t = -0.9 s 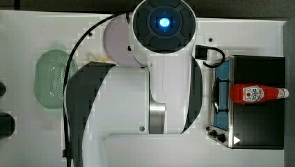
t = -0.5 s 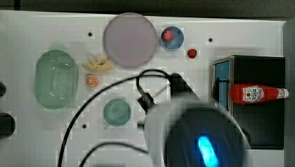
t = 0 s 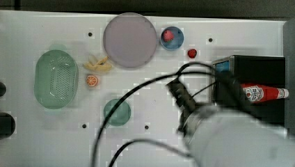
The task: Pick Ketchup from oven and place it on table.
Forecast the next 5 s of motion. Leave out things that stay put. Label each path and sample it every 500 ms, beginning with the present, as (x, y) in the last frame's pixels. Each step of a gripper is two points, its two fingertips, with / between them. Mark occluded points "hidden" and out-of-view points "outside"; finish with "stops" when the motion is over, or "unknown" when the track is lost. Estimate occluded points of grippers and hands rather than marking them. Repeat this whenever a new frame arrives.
red ketchup bottle: (257, 94) (257, 94) (257, 94) (257, 93) (255, 90) (259, 89) (269, 84) (229, 66) hidden hidden hidden
gripper: (198, 125)/(177, 92) (241, 114)/(234, 86) (270, 111)/(268, 85) (265, 103)/(267, 79) (254, 101)/(255, 78) (257, 99)/(258, 81) (270, 96)/(269, 77) (233, 79)/(224, 55) (145, 73)/(129, 55) (148, 88)/(136, 75) (162, 100)/(153, 87)

